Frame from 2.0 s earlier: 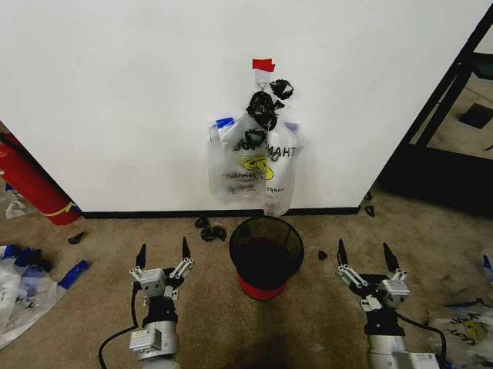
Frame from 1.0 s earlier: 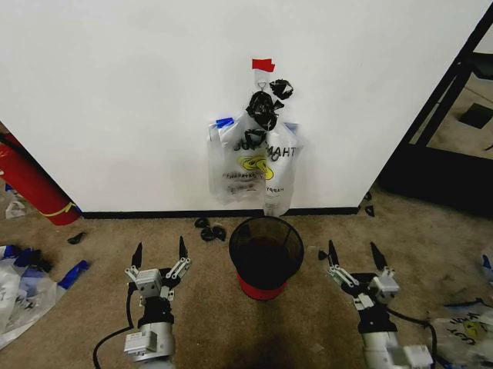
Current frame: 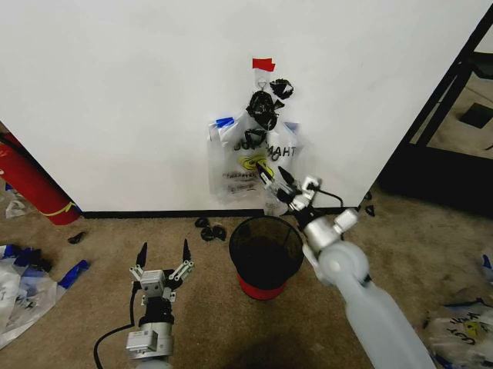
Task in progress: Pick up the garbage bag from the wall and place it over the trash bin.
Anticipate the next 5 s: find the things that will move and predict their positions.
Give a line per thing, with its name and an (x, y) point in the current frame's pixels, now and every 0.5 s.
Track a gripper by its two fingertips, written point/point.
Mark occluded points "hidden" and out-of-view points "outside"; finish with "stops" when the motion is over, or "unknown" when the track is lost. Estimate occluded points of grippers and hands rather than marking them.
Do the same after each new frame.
translucent smiley plastic bag with blue handles: (257, 161) (257, 161) (257, 161) (257, 161) (257, 161) (257, 161) (261, 161) (267, 166) (269, 179) (274, 189) (275, 192)
robot's right gripper: (278, 167)/(260, 165) (266, 141)/(249, 135) (267, 134)/(250, 128) (267, 123)/(251, 116) (267, 119)/(258, 115) (266, 115)/(266, 115) (269, 150)/(269, 150) (270, 199)/(269, 199) (288, 228)/(288, 228) (299, 258)/(299, 258) (297, 276)/(297, 276)

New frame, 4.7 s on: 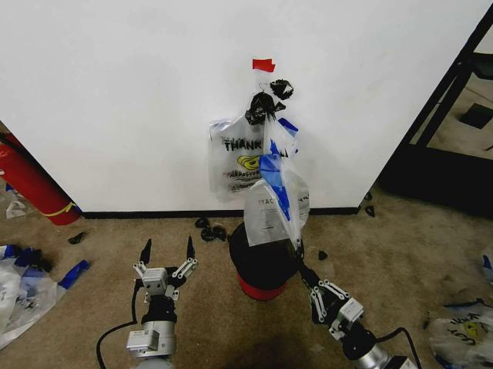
translucent smiley plastic bag with blue handles: (277, 192) (274, 192) (273, 190) (273, 183) (274, 177) (275, 177) (275, 177) (269, 177) (264, 177) (264, 179) (275, 180)
robot's left gripper: (152, 241)/(189, 238) (152, 241)/(189, 238) (152, 241)/(189, 239) (167, 225)/(205, 227) (216, 195)/(250, 202) (248, 178)/(278, 183) (251, 177)/(273, 178) (249, 173)/(253, 173) (252, 172)/(252, 172) (273, 175)/(273, 176) (281, 175)/(281, 175)
robot's right gripper: (299, 266)/(299, 266) (296, 280)/(296, 280) (295, 293)/(295, 294) (300, 255)/(300, 255) (302, 237)/(302, 237) (309, 238)/(309, 238) (312, 240)/(311, 240) (311, 240)/(311, 240) (337, 245)/(321, 250) (349, 193)/(312, 211) (325, 181)/(299, 206)

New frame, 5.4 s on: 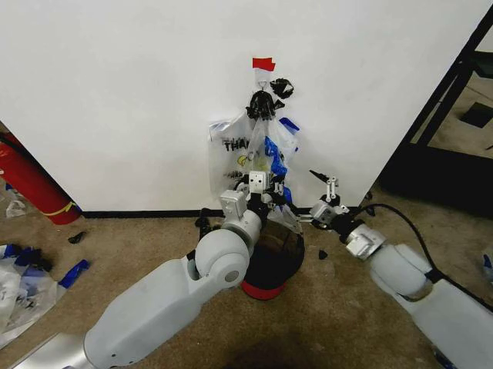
translucent smiley plastic bag with blue handles: (273, 180) (273, 180) (272, 179) (271, 173) (267, 176) (262, 194) (264, 205) (273, 194) (271, 189) (270, 218) (267, 234)
robot's left gripper: (283, 174)/(283, 174) (283, 174)/(283, 174) (279, 175)/(280, 175) (256, 171)/(257, 171) (229, 179)/(229, 179) (213, 201)/(213, 201) (216, 213)/(216, 213) (219, 199)/(219, 199) (202, 185)/(202, 185) (209, 202)/(209, 202) (215, 231)/(216, 231)
robot's right gripper: (310, 173)/(290, 200) (296, 178)/(284, 197) (282, 181)/(279, 186) (298, 174)/(298, 174) (313, 181)/(313, 181) (304, 201)/(304, 201) (310, 216)/(310, 216) (333, 190)/(333, 190) (348, 175)/(348, 175) (334, 206)/(334, 206) (327, 232)/(327, 232)

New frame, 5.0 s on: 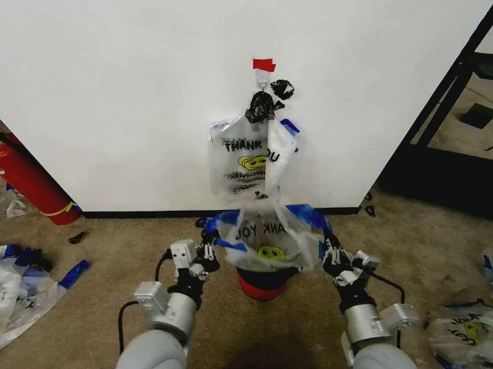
translucent smiley plastic bag with blue handles: (267, 234) (271, 243) (275, 239) (271, 243) (272, 250) (270, 254) (269, 252) (267, 250) (266, 251) stops
robot's left gripper: (215, 231)/(216, 231) (230, 238)/(230, 238) (231, 233)/(231, 233) (216, 249)/(216, 249) (218, 269)/(218, 269) (217, 271)/(217, 271) (218, 273)/(219, 273) (222, 269)/(222, 269) (224, 271)/(224, 271) (224, 273)/(224, 273) (208, 266)/(218, 266)
robot's right gripper: (327, 232)/(327, 232) (327, 235)/(326, 235) (330, 220)/(329, 220) (331, 253)/(331, 253) (327, 265)/(326, 265) (325, 265)/(325, 265) (316, 257)/(316, 257) (315, 252)/(315, 252) (310, 257)/(310, 257) (312, 260)/(312, 260) (329, 253)/(320, 251)

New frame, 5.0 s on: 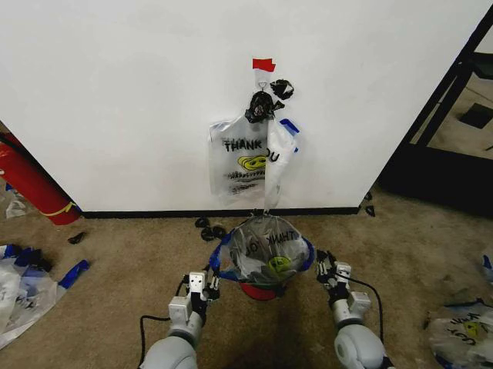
translucent smiley plastic bag with blue handles: (263, 253) (263, 253) (263, 253) (263, 253) (263, 253) (263, 252) (260, 246) (249, 248) (249, 257) (252, 263) (249, 265)
black mesh trash bin with red base: (266, 257) (266, 257) (266, 257) (266, 257) (266, 257) (266, 255) (262, 249) (251, 249) (250, 255) (253, 261) (250, 263)
robot's left gripper: (208, 266)/(218, 266) (195, 275)/(222, 278) (193, 252)/(225, 255) (228, 220)/(255, 228) (236, 219)/(257, 227) (242, 225)/(249, 227) (241, 218)/(241, 218) (214, 231)/(215, 231) (216, 244)/(217, 244) (217, 250)/(219, 249) (206, 251)/(223, 245)
robot's right gripper: (329, 253)/(320, 251) (346, 256)/(322, 253) (351, 256)/(323, 252) (356, 254)/(326, 251) (363, 259)/(332, 254) (359, 256)/(328, 252) (358, 256)/(328, 252) (356, 251)/(326, 244) (355, 250)/(325, 244) (355, 249)/(325, 243) (352, 245)/(322, 240)

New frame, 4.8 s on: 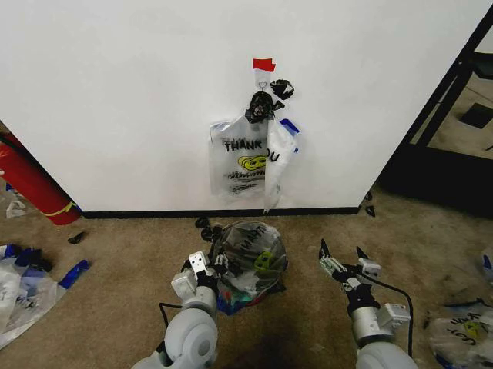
robot's left gripper: (213, 252)/(223, 248) (194, 238)/(222, 232) (207, 232)/(238, 233) (208, 233)/(238, 233) (207, 234)/(237, 232) (208, 235)/(238, 232) (203, 227)/(234, 225) (200, 228)/(230, 232) (200, 230)/(226, 235) (206, 231)/(215, 233) (210, 231)/(210, 231)
robot's right gripper: (355, 247)/(325, 241) (336, 243)/(309, 237) (309, 247)/(281, 245) (290, 251)/(271, 248) (277, 251)/(273, 250) (277, 251)/(276, 251) (277, 247)/(276, 247) stops

